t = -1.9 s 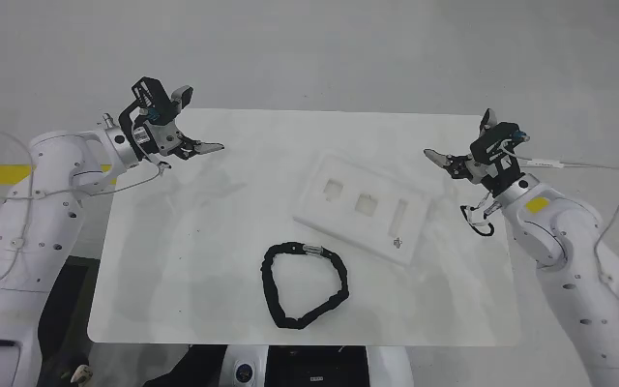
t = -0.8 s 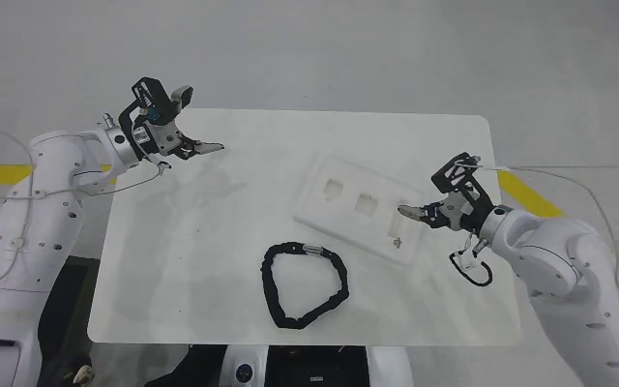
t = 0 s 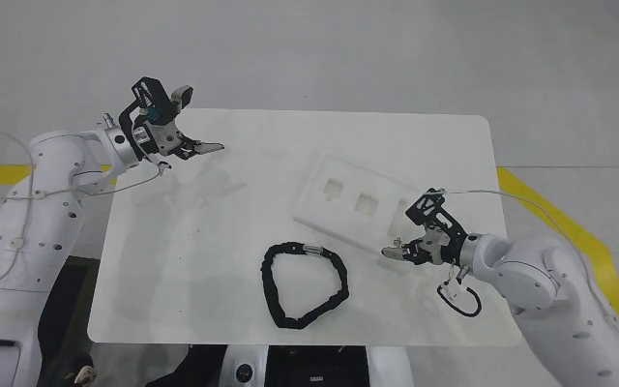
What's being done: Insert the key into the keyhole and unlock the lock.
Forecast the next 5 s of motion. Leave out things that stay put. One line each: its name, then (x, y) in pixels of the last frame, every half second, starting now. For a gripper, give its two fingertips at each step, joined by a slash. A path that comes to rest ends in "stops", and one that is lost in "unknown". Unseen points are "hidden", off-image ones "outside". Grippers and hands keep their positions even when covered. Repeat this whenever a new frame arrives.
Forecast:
small metal key: (398, 243) (398, 243) (398, 243) (398, 243) hidden hidden (399, 242) (416, 235) (407, 229) (399, 231) (399, 231)
robot's right gripper: (381, 255)/(416, 217) (381, 255)/(416, 217) (380, 263)/(420, 231) (371, 259)/(411, 232) (379, 251)/(401, 237) (384, 247)/(400, 238) (391, 242)/(393, 241) (413, 232)/(414, 232) (406, 227)/(407, 227) (397, 230)/(397, 229) (397, 230)/(398, 229)

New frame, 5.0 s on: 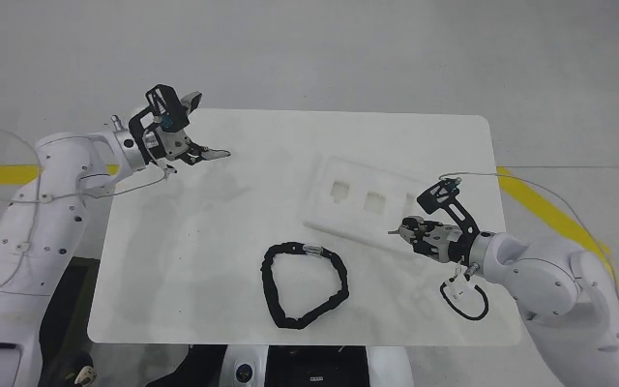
robot's left gripper: (200, 95)/(230, 157) (268, 158)/(269, 225) (304, 213)/(287, 276) (304, 228)/(283, 287) (305, 229)/(284, 288) (315, 237)/(292, 294) (318, 234)/(297, 287) (313, 237)/(301, 272) (313, 238)/(305, 264) (313, 242)/(307, 261) (315, 246)/(314, 249)

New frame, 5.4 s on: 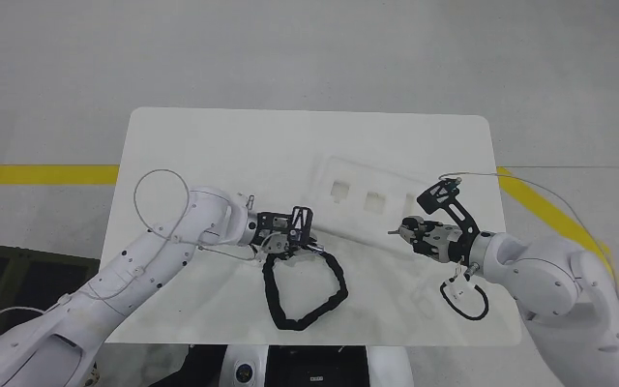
small metal key: (399, 231) (385, 238) (361, 239) (356, 241) (352, 243) (348, 245) (343, 241) (337, 242) (332, 240) stops
black chain lock: (304, 284) (302, 283) (303, 281) (303, 282) (303, 283) (306, 276) (306, 268) stops
robot's right gripper: (397, 230)/(398, 229) (384, 236)/(384, 236) (361, 237)/(362, 236) (359, 236)/(360, 235) (354, 240)/(354, 239) (350, 242)/(350, 241) (347, 239)/(347, 238) (338, 240)/(339, 240) (332, 238)/(333, 238) stops

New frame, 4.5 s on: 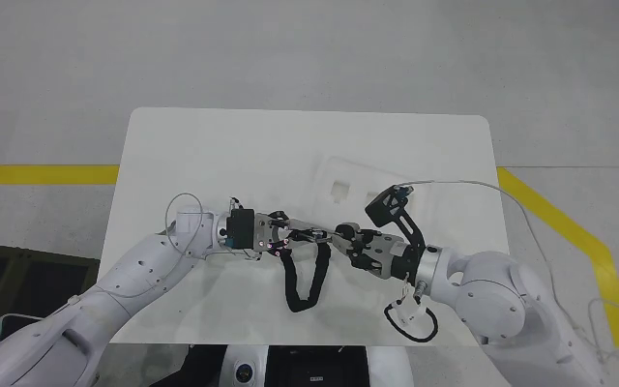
robot's right gripper: (329, 238)/(330, 237) (331, 235)/(331, 234) (329, 233)/(330, 233) (329, 232)/(330, 231) (329, 228)/(330, 228) (327, 228)/(327, 228) (326, 226)/(326, 225) (324, 228)/(325, 228) (325, 231)/(325, 231) (320, 232)/(321, 232) (318, 232)/(318, 232)

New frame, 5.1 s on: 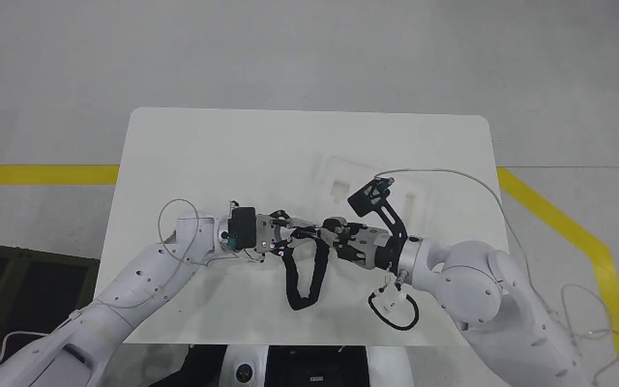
robot's left gripper: (316, 230)/(316, 234) (315, 229)/(315, 233) (315, 230)/(315, 234) (307, 222)/(307, 225) (305, 223)/(306, 227) (307, 225)/(308, 229) (312, 231)/(313, 234) (316, 231)/(316, 235) (318, 232)/(318, 236) (316, 231)/(316, 235) (311, 227)/(311, 230)
robot's right gripper: (318, 232)/(318, 231) (313, 235)/(322, 228) (312, 236)/(327, 224) (325, 236)/(343, 221) (327, 239)/(339, 227) (329, 232)/(329, 232) (329, 233)/(330, 233) (327, 234)/(328, 234) (325, 233)/(326, 233) (314, 244)/(339, 221) (343, 238)/(375, 195)

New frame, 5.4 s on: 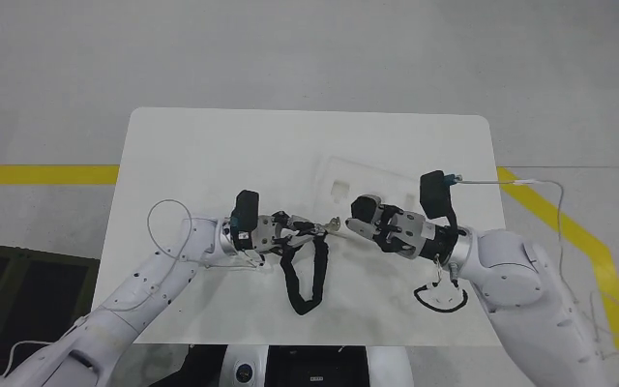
robot's right gripper: (345, 226)/(351, 206) (340, 209)/(340, 208) (334, 214)/(334, 213) (341, 206)/(341, 206) (340, 206)/(340, 205) (332, 211)/(332, 211) (348, 208)/(348, 207) (353, 249)/(362, 191) (357, 267)/(361, 192) (343, 269)/(342, 192) (342, 266)/(338, 203)

